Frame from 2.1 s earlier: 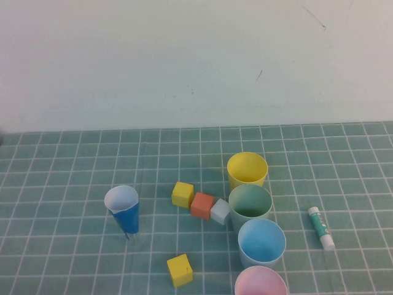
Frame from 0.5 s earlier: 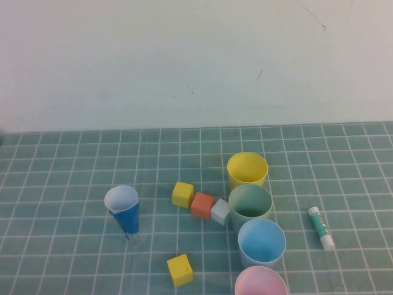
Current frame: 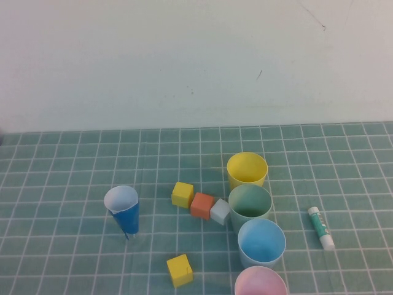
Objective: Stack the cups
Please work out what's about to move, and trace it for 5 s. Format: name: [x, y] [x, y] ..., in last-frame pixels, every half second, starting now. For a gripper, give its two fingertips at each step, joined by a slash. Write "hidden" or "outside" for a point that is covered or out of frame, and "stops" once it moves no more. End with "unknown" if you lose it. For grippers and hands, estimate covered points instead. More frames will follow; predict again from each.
yellow cup: [247, 174] [247, 174] [247, 174] [247, 174] [247, 174] [247, 174] [247, 174] [247, 174] [245, 174] [236, 163] [243, 174]
robot's left gripper: outside [25, 279]/[25, 279] [40, 223]/[40, 223] [102, 217]/[102, 217] [194, 163]/[194, 163] [219, 163]/[234, 169] [228, 161]/[253, 167] [225, 167]/[249, 172] [237, 167]/[238, 168] [216, 120]/[217, 120] [233, 162]/[234, 162]

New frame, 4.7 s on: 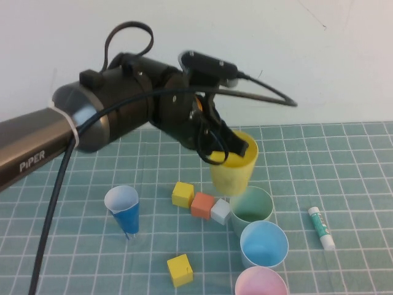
yellow cup: [234, 163] [249, 181] [249, 201] [250, 202] stops
robot's left gripper: [217, 146]/[218, 146] [237, 167]/[238, 167] [232, 174]/[245, 178] [216, 126]/[217, 126] [121, 213]/[121, 213] [46, 266]/[46, 266] outside outside stops
robot's right gripper: outside outside outside outside outside outside [342, 264]/[342, 264] [314, 224]/[319, 217] [298, 233]/[317, 212] [291, 232]/[310, 213] [271, 241]/[290, 224]

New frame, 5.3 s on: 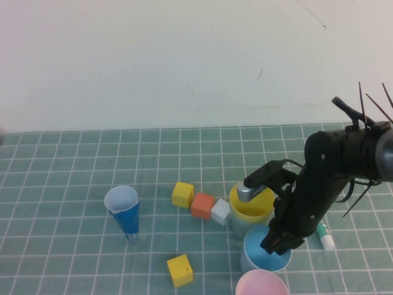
light blue cup: [266, 250] [299, 237] [312, 228] [285, 259] [274, 279] [269, 287] [283, 243] [283, 190] [256, 183] [249, 192] [249, 192]
pink cup: [262, 291] [266, 290] [267, 290] [267, 290] [269, 290] [269, 291] [281, 248] [280, 196] [255, 189] [249, 198] [249, 198]
robot's right gripper: [277, 250]/[282, 246] [309, 228]/[310, 228] [321, 208]/[322, 207] [283, 249]/[284, 248] [281, 260]/[287, 246] [270, 279]/[280, 260] [285, 270]/[286, 268] [278, 165]/[279, 163] [269, 169]/[271, 165] [261, 126]/[263, 124] [305, 130]/[305, 130]

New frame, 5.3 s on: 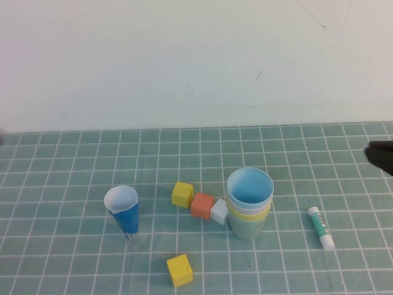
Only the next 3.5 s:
robot's right gripper: [369, 153]/[369, 153] outside outside outside outside stops

